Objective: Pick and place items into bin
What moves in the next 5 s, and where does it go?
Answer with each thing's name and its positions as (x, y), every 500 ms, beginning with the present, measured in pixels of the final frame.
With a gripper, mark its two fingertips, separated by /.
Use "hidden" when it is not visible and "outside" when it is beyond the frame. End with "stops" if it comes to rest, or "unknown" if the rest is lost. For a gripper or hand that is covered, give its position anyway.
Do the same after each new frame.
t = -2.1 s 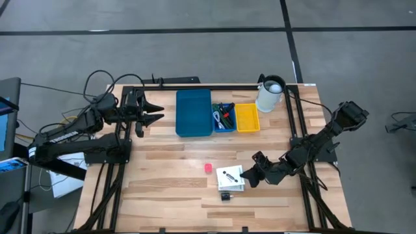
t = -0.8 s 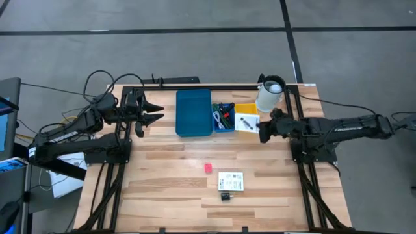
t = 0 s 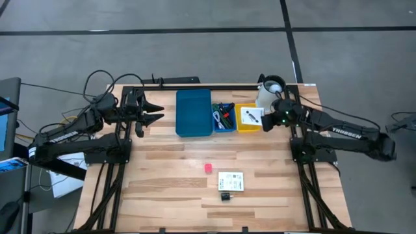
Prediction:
robot's left gripper: (164, 108)/(164, 114) (164, 109)/(164, 114) (164, 109)/(164, 114) (165, 110)/(165, 115) (165, 112)/(165, 119) (175, 131)/(173, 137) (186, 144)/(185, 150) (195, 154)/(193, 160) (209, 163)/(207, 169) (214, 174)/(212, 180) (214, 178)/(211, 183)
robot's right gripper: (261, 117)/(263, 116) (259, 118)/(262, 116) (256, 111)/(260, 109) (254, 104)/(260, 100) (250, 137)/(252, 130) (252, 152)/(254, 144) (249, 161)/(253, 153) (250, 168)/(254, 160) (255, 174)/(257, 166) (257, 179)/(259, 170) (258, 179)/(259, 170)

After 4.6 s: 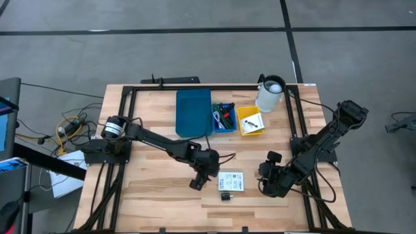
robot's left gripper: (213, 175)/(211, 181) (215, 178)/(212, 183) (217, 174)/(214, 179) (221, 178)/(217, 181) (222, 177)/(217, 179) (220, 177)/(216, 180) (222, 178)/(217, 181) (223, 180)/(219, 182) (219, 181)/(218, 181) stops
robot's right gripper: (257, 179)/(259, 170) (257, 178)/(259, 170) (258, 178)/(259, 170) (258, 179)/(259, 171) (259, 178)/(260, 170) (259, 178)/(260, 170) (259, 179)/(260, 171) (259, 180)/(260, 172) (257, 181)/(258, 173) (253, 178)/(255, 170) (249, 178)/(251, 171)

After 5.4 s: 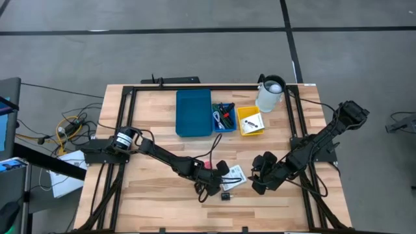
white text leaflet: (232, 178) (233, 183) (233, 187) (233, 186) (233, 185) (232, 187) (231, 188) (229, 190) (229, 191) stops
black plug adapter: (226, 196) (228, 202) (230, 207) (230, 207) (230, 207) (230, 208) (230, 209) (230, 211) stops
robot's left gripper: (215, 184)/(215, 184) (215, 192)/(215, 192) (218, 192)/(218, 192) (219, 189)/(219, 189) (219, 191)/(219, 191) (218, 194)/(218, 194) (215, 199)/(215, 199) stops
robot's right gripper: (248, 178)/(251, 170) (248, 176)/(251, 169) (248, 178)/(251, 171) (249, 193)/(251, 185) (249, 192)/(252, 184) (247, 190)/(249, 182) (247, 189)/(249, 181) (244, 185)/(247, 177) stops

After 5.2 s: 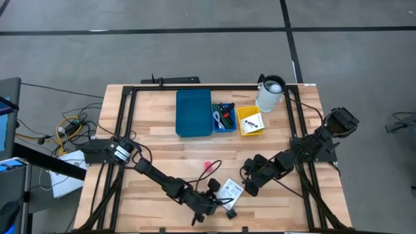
white text leaflet: (229, 194) (229, 197) (230, 200) (229, 202) (229, 200) (225, 193) (220, 185) (216, 179) (216, 178) (219, 177) (226, 172)
black plug adapter: (231, 214) (233, 217) (236, 220) stops
robot's left gripper: (215, 204)/(215, 204) (219, 208)/(219, 208) (220, 207)/(220, 207) (219, 207)/(219, 207) (220, 205)/(220, 205) (220, 205)/(220, 205) (210, 192)/(210, 193) (205, 187)/(205, 187) (205, 186)/(205, 186) (209, 184)/(209, 184) (216, 183)/(216, 183)
robot's right gripper: (242, 182)/(245, 174) (243, 190)/(244, 182) (240, 197)/(241, 190) (238, 202)/(238, 195) (238, 193)/(238, 189) (236, 188)/(236, 188) (237, 183)/(237, 183) (237, 179)/(237, 179) (237, 177)/(237, 177) (238, 174)/(238, 174) (250, 157)/(250, 157)

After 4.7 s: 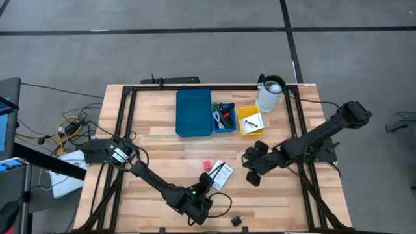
white text leaflet: (220, 175) (229, 170) (244, 150) (252, 124) (254, 117) (253, 117) (252, 120) stops
robot's left gripper: (211, 183)/(211, 183) (221, 179)/(221, 179) (236, 159)/(236, 159) (246, 134)/(246, 134) (252, 123)/(252, 123) (251, 122)/(251, 122) (250, 124)/(250, 124) (251, 126)/(251, 126) (250, 124)/(250, 124) stops
robot's right gripper: (243, 166)/(243, 166) (251, 153)/(251, 153) (255, 147)/(255, 147) (264, 137)/(264, 137) stops

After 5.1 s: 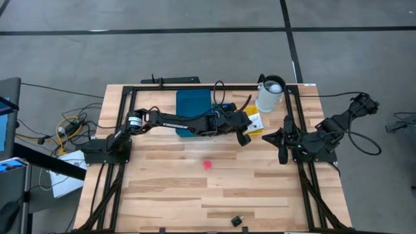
white text leaflet: (252, 123) (251, 142) (251, 155) (252, 161) (252, 161) (252, 161) (250, 161) (248, 160) (248, 145) (250, 127) (250, 113)
robot's left gripper: (252, 122)/(252, 122) (251, 119)/(253, 123) (253, 130)/(254, 134) (241, 162)/(241, 166) (242, 169)/(241, 175) (229, 159)/(229, 166) (209, 148)/(212, 156) (195, 147)/(198, 154) stops
robot's right gripper: (262, 137)/(262, 137) (262, 137)/(262, 137) (263, 141)/(263, 141) (266, 152)/(266, 152) (267, 165)/(268, 162) (259, 179)/(259, 170) (255, 174)/(255, 167) (251, 169)/(251, 169) (252, 171)/(252, 171) (249, 147)/(249, 147) (253, 118)/(253, 118)

